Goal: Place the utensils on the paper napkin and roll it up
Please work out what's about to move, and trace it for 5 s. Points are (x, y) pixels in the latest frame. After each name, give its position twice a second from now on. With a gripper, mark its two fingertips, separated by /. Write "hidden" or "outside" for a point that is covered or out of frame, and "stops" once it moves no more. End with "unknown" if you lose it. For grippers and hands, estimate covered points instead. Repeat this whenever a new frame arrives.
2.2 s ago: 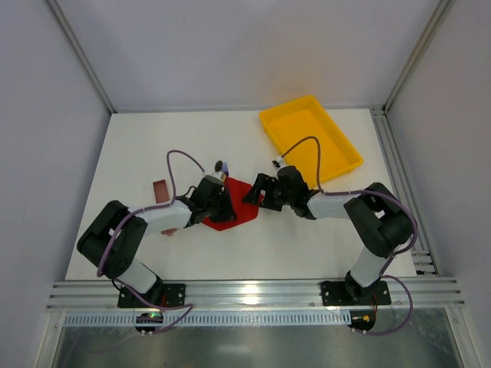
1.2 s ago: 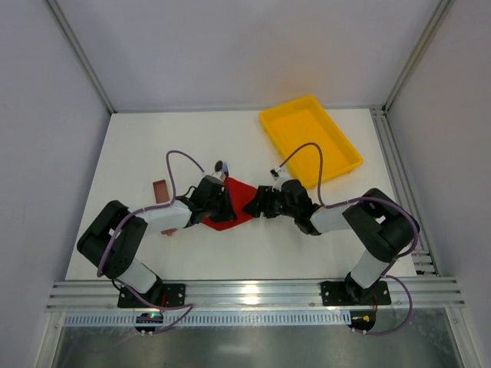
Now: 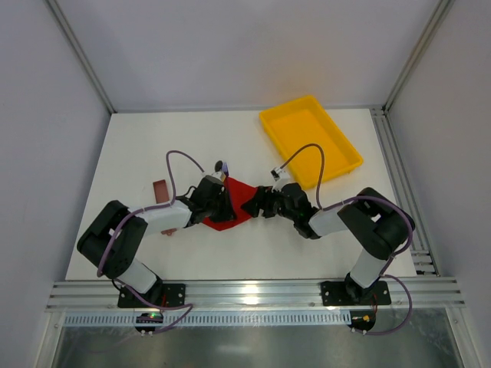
robot's right gripper: (242, 206)/(255, 204) (248, 203)/(253, 203) (247, 211)/(254, 208) (245, 214)/(251, 211) (246, 212)/(252, 210) (246, 212)/(253, 209) (245, 214)/(253, 211) (244, 214)/(253, 211) (246, 214)/(252, 213) (249, 216)/(252, 215) (249, 216)/(250, 216)

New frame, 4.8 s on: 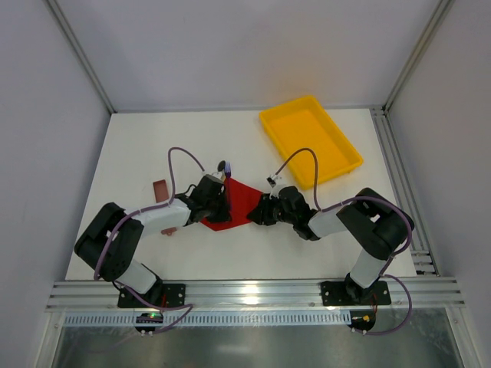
red paper napkin: (227, 205) (227, 205) (227, 205) (227, 205) (227, 205) (227, 204) (225, 204) (225, 204) (222, 204) (217, 205) (216, 205)
robot's right gripper: (247, 216)/(251, 215) (248, 215)/(249, 215) (244, 216)/(250, 215) (243, 218)/(247, 217) (244, 219)/(247, 219) (246, 219)/(246, 219) (246, 217)/(246, 217) (243, 214)/(245, 214) (238, 216)/(241, 216) (234, 219)/(237, 218) (233, 220)/(237, 219)

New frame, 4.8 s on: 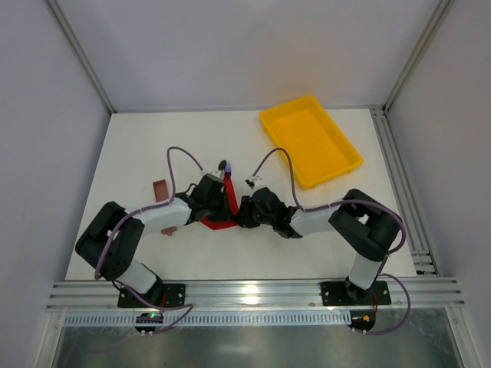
robot's left gripper: (228, 218)/(232, 217) (217, 204)/(234, 202) (218, 205)/(234, 203) (213, 206)/(225, 204) (214, 203)/(215, 203) (212, 204)/(212, 203) (212, 206)/(213, 206) (207, 207)/(211, 207) (209, 200)/(215, 199) (213, 210)/(215, 210) (214, 209)/(216, 209)

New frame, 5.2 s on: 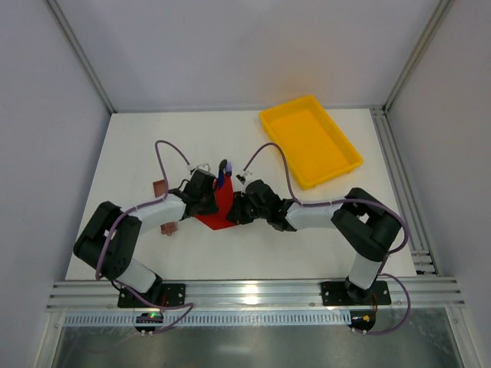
dark metallic spoon: (226, 189) (226, 190) (226, 193) (226, 194) (226, 194) (226, 194) (226, 195) (226, 197) (227, 199) stops
purple metallic fork: (230, 191) (230, 192) (231, 195) (232, 196) (232, 196) (232, 196) (232, 196) (232, 198) (232, 201) stops
robot's right gripper: (226, 218)/(229, 217) (227, 223)/(229, 223) (230, 227)/(232, 226) (231, 227)/(233, 227) (225, 164)/(231, 164) (221, 159)/(228, 158) (220, 164)/(227, 163) (221, 169)/(226, 167) (221, 172)/(226, 170) stops

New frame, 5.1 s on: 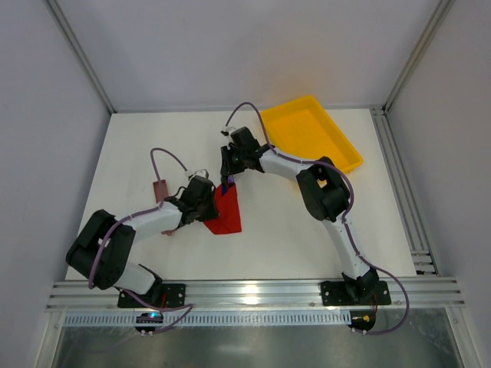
robot's left gripper: (214, 214)/(217, 213) (214, 214)/(217, 213) (213, 214)/(216, 213) (212, 215)/(215, 214) (212, 215)/(215, 214) (196, 221)/(208, 216) (190, 225)/(206, 220) (202, 223)/(215, 218) (197, 218)/(210, 213) (187, 223)/(202, 217) (200, 220)/(212, 215)
robot's right gripper: (222, 175)/(226, 173) (225, 174)/(232, 172) (231, 172)/(233, 172) (216, 199)/(217, 199) (223, 206)/(223, 206) stops

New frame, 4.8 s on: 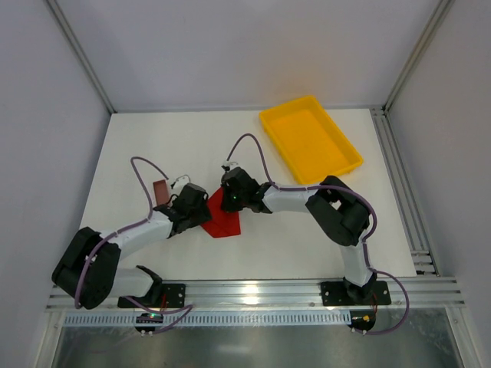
robot's left gripper: (196, 219)/(208, 214) (203, 220)/(215, 214) (202, 220)/(212, 215) (204, 215)/(206, 215) (213, 213)/(213, 213) (216, 216)/(217, 216) (216, 218)/(217, 218) (216, 218)/(217, 218) (215, 219)/(216, 218) (221, 208)/(221, 207) (228, 208)/(228, 208)
robot's right gripper: (222, 208)/(223, 208) (222, 208)/(223, 208) (222, 208)/(222, 208) (222, 211)/(223, 211) (222, 212)/(222, 211) (222, 212)/(222, 211) (223, 212)/(224, 212) (226, 218)/(227, 218) (226, 226)/(227, 226) stops

